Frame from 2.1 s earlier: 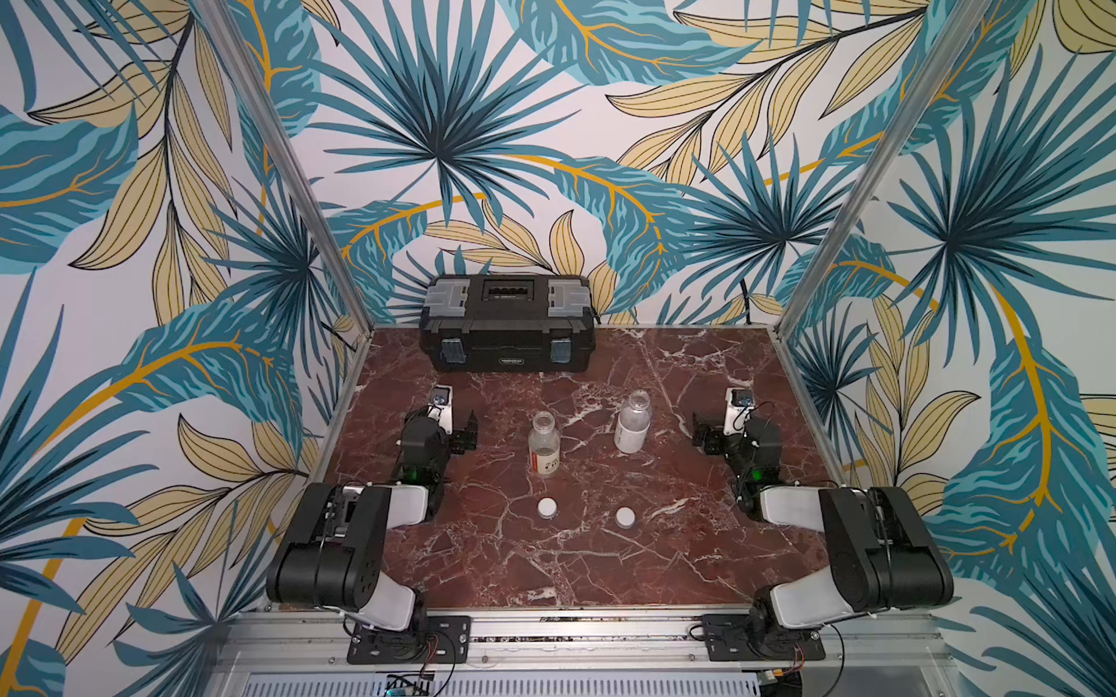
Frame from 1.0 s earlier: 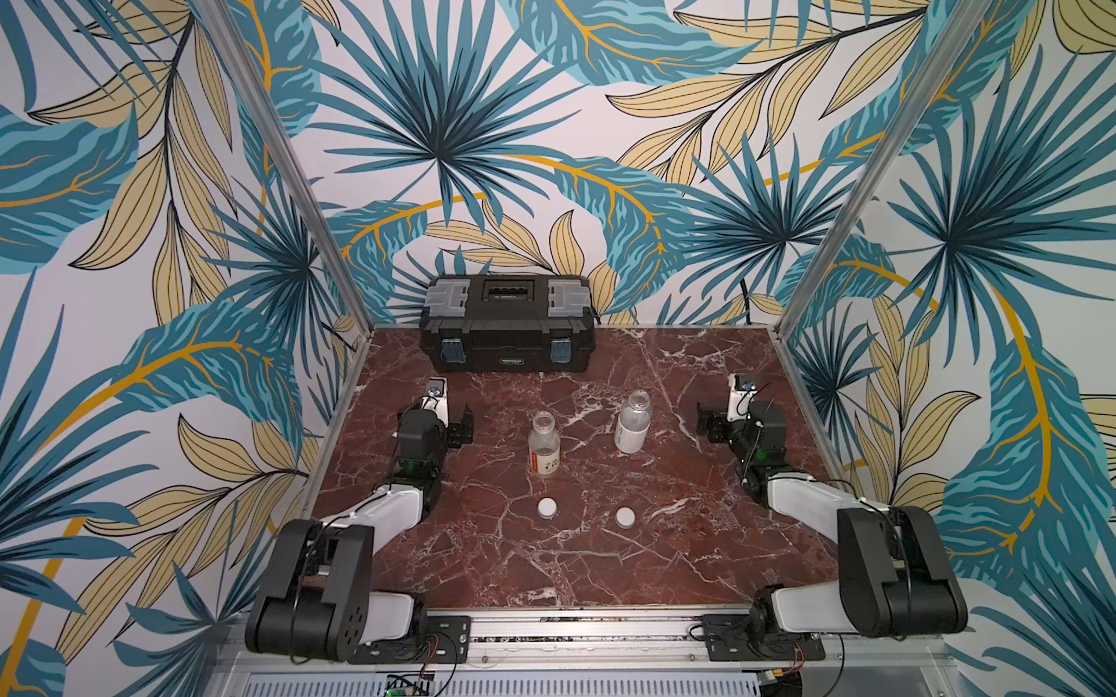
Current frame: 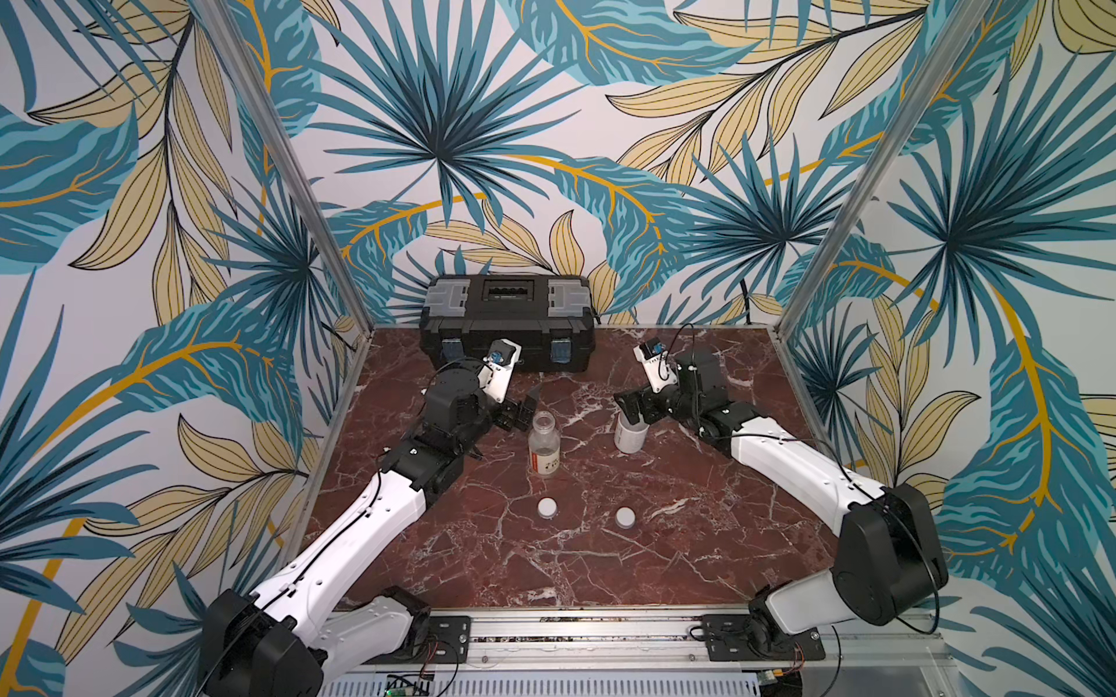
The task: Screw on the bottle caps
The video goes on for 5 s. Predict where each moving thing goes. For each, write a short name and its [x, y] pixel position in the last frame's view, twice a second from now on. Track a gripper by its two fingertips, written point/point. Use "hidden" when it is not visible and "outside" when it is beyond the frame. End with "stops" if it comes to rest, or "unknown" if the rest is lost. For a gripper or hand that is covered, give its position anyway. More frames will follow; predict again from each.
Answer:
clear bottle with white label: [633, 423] [633, 423] [633, 423] [633, 424] [636, 429] [648, 387] [639, 389] [633, 391] [624, 396] stops
left gripper: [525, 429]/[535, 404] [525, 429]/[535, 404] [529, 428]/[539, 403] [532, 427]/[543, 403] [534, 427]/[546, 403] [557, 436]/[573, 408] [610, 436]/[596, 407] [623, 431]/[608, 402] stops
right gripper: [628, 422]/[616, 397] [628, 422]/[616, 397] [627, 425]/[616, 402] [626, 428]/[616, 406] [630, 425]/[621, 408] [654, 381]/[642, 365] [652, 376]/[641, 361] [648, 377]/[637, 363] [638, 378]/[631, 365] stops

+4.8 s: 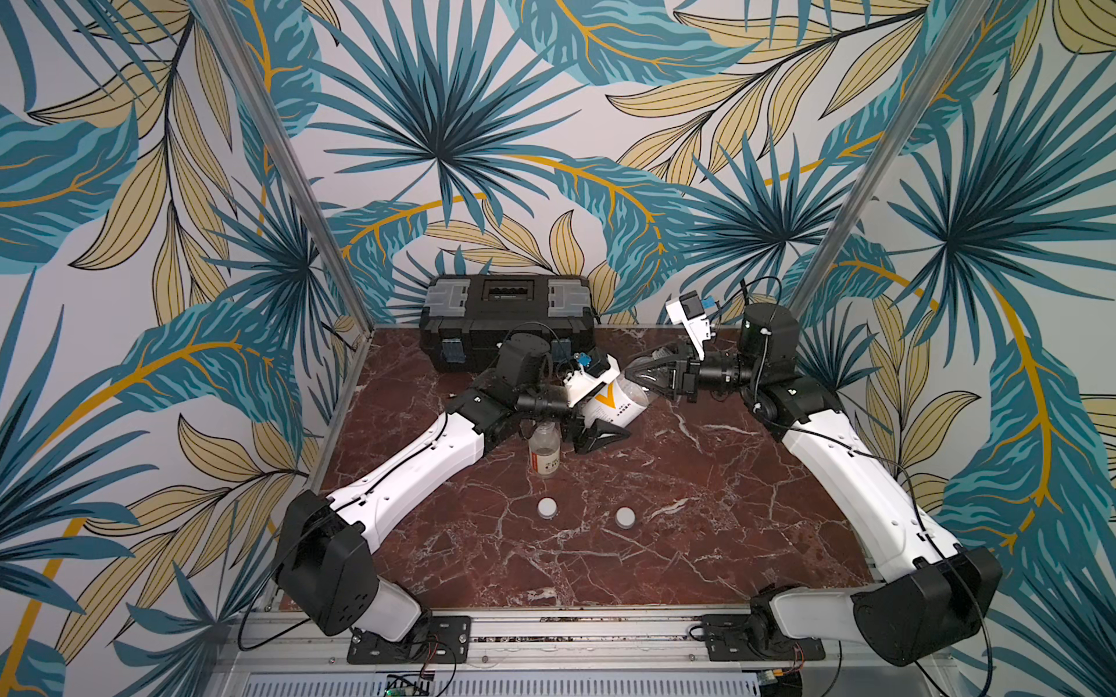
clear bottle with white label: [617, 397] [616, 397] [616, 396] [616, 373] [586, 322] [550, 309] [542, 315] stops
left gripper: [630, 432]/[614, 399] [627, 430]/[613, 400] [626, 427]/[612, 399] [621, 406]/[602, 376] [587, 362]/[561, 342] [556, 354]/[529, 337] [551, 361]/[523, 342] stops
right gripper: [631, 380]/[624, 366] [630, 381]/[623, 366] [639, 383]/[628, 360] [682, 375]/[672, 351] [653, 453]/[641, 433] [629, 515]/[615, 496] [619, 528]/[604, 509] [619, 525]/[606, 507] [623, 522]/[611, 505] [642, 489]/[631, 473] [646, 475]/[636, 460]

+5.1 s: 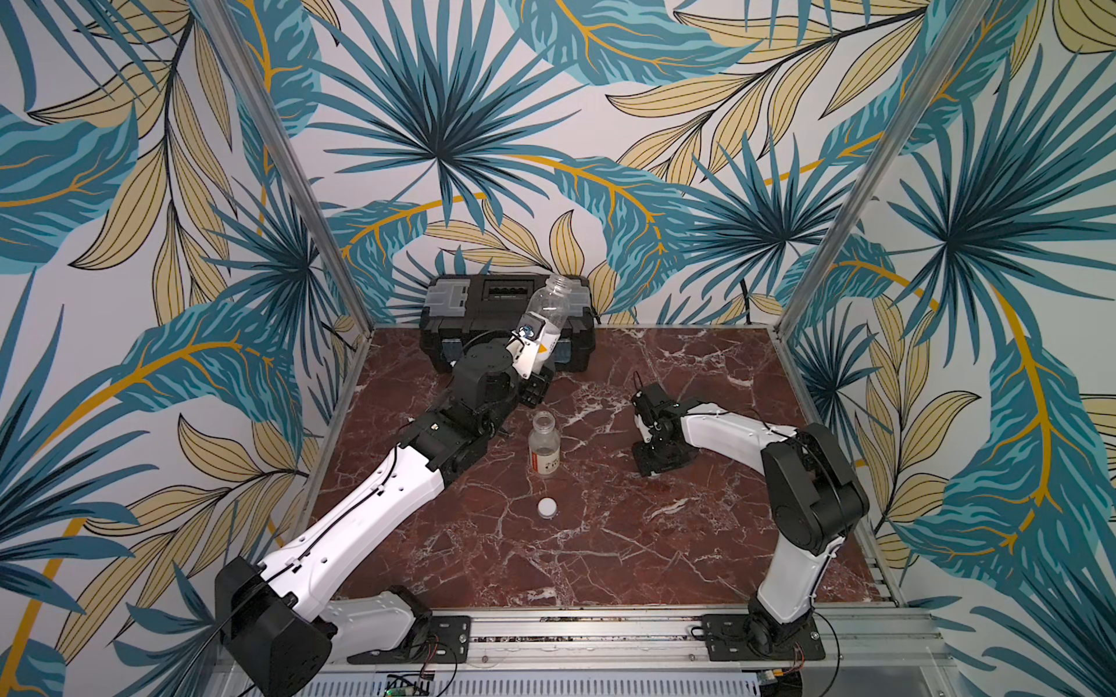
clear bottle with white label: [542, 322] [543, 322] [545, 323] [555, 336] [572, 358] [589, 380] [597, 394] [599, 402] [600, 405] [599, 411] [597, 421]
left gripper: [553, 366]/[525, 347] [553, 366]/[525, 347] [554, 367]/[526, 348] [561, 377]/[536, 355] [574, 393]/[552, 368] [587, 410]/[569, 381] [592, 423]/[578, 390] [591, 432]/[579, 397] [591, 435]/[579, 400] [590, 440]/[578, 405] [588, 449]/[576, 414]
right gripper: [645, 474]/[635, 460] [645, 474]/[635, 460] [646, 476]/[636, 462] [651, 463]/[641, 449] [659, 436]/[651, 423] [666, 408]/[660, 396] [665, 398]/[662, 383] [656, 401]/[658, 383] [650, 403]/[655, 384] [646, 405]/[651, 388] [644, 413]/[649, 397]

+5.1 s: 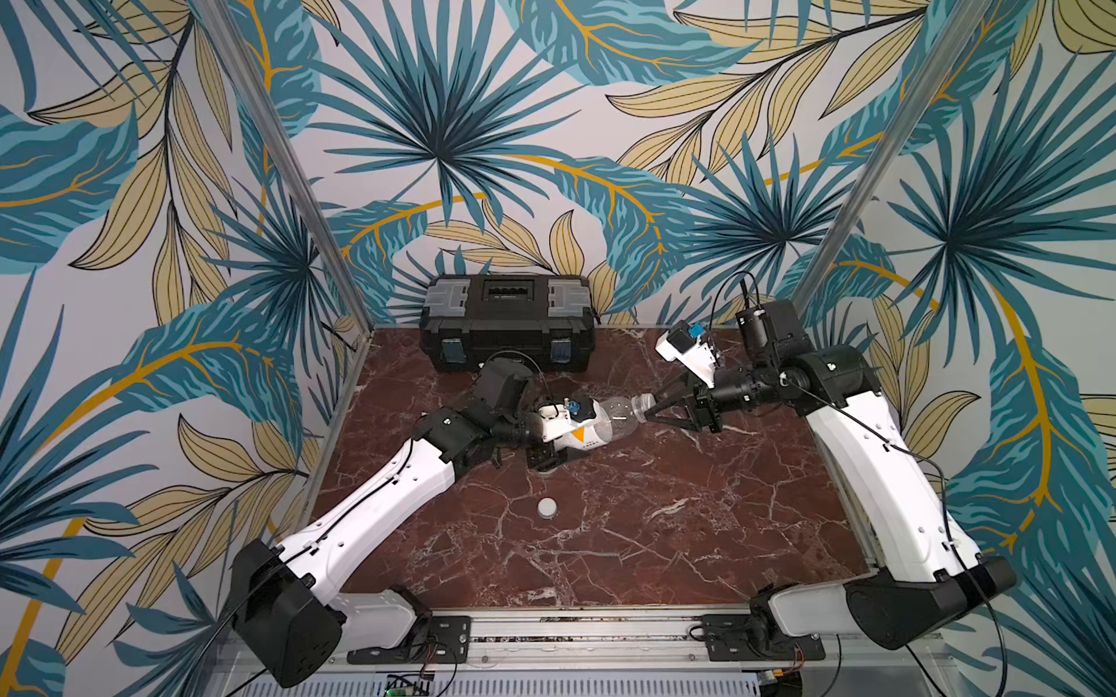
clear bottle with white label: [596, 423] [594, 438] [591, 447] [586, 445] [578, 436] [571, 430] [567, 425] [568, 416] [569, 406] stops
white bottle cap: [647, 404] [644, 422] [640, 434] [635, 432] [626, 420] [616, 411] [609, 404] [607, 396] [606, 387] stops
left gripper: [588, 451]/[575, 416] [583, 466]/[573, 430] [579, 475]/[571, 439] [575, 473]/[566, 437] [570, 464]/[560, 428] [566, 458]/[554, 424] [563, 451]/[549, 420] [567, 441]/[549, 412] [571, 431]/[548, 405] [575, 424]/[548, 399] [581, 425]/[553, 401]
right gripper: [643, 415]/[649, 399] [643, 434]/[648, 414] [640, 446]/[646, 426] [635, 445]/[640, 425] [626, 430]/[628, 416] [614, 416]/[616, 407] [607, 406]/[609, 399] [606, 394]/[609, 395] [604, 382]/[610, 390] [604, 373]/[611, 387] [607, 373]/[614, 389]

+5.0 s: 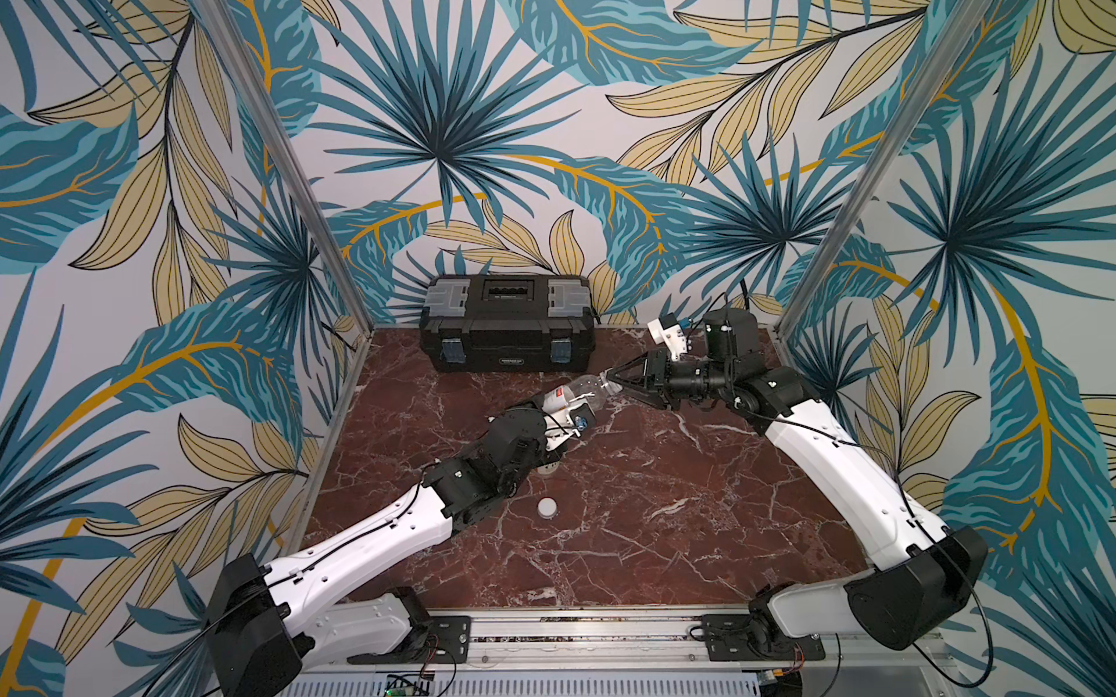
clear bottle with white label: [575, 401] [591, 405] [598, 411] [602, 415] [606, 416] [611, 417] [615, 419] [616, 416] [607, 404] [608, 423] [609, 437]
white bottle cap: [609, 380] [624, 384] [632, 388] [636, 390] [641, 392] [646, 394] [650, 396] [649, 393] [642, 380] [647, 402] [650, 420]
left gripper: [581, 425]/[553, 401] [591, 434]/[566, 408] [596, 441]/[572, 414] [600, 444]/[575, 418] [603, 445]/[579, 418] [606, 447]/[583, 419] [609, 449]/[586, 421] [609, 446]/[587, 418] [603, 436]/[581, 406] [602, 452]/[585, 420] [602, 465]/[588, 430]
right gripper: [607, 373]/[614, 389] [620, 376]/[629, 391] [626, 381]/[637, 395] [631, 383]/[642, 397] [633, 383]/[647, 399] [635, 382]/[652, 402] [639, 375]/[661, 398] [652, 370]/[672, 383] [666, 389]/[684, 371] [663, 412]/[677, 384] [659, 431]/[670, 394]

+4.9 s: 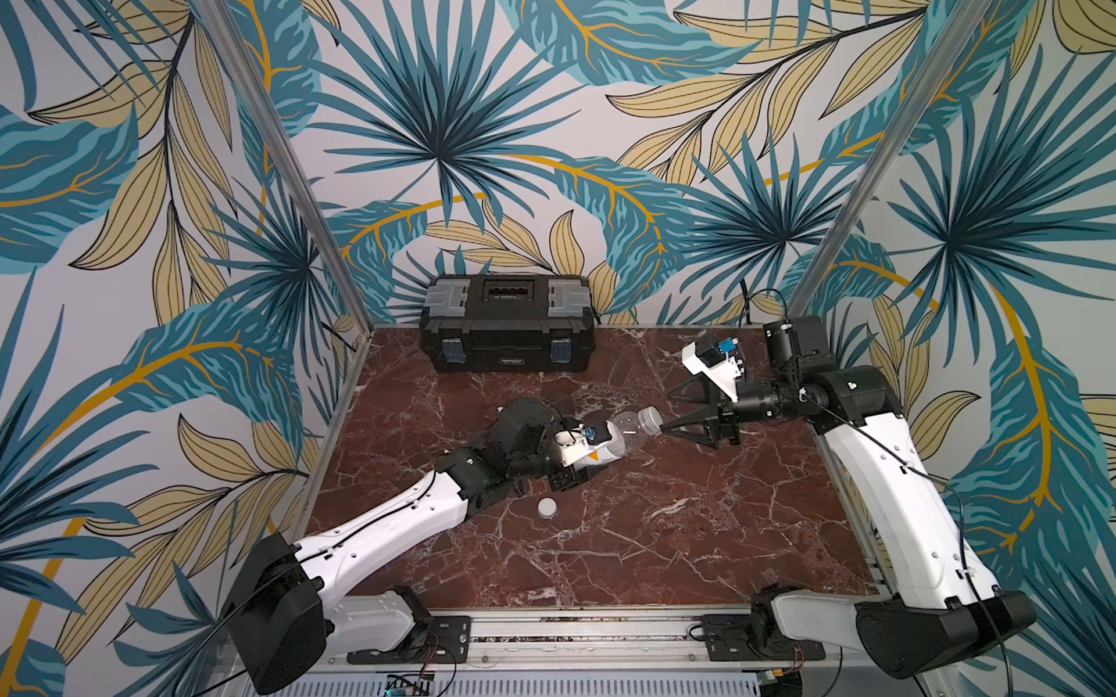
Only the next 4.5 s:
white bottle cap: [650, 420] [650, 420] [649, 419] [643, 415] [631, 411] [628, 404] [629, 399] [635, 399] [641, 409] [646, 426]
right gripper: [661, 430]/[671, 394] [652, 432]/[664, 397] [649, 429]/[657, 404] [643, 423]/[649, 407] [628, 408]/[634, 411] [623, 397]/[634, 409] [623, 388]/[638, 404] [631, 378]/[648, 391] [646, 402]/[661, 390] [653, 437]/[667, 399]

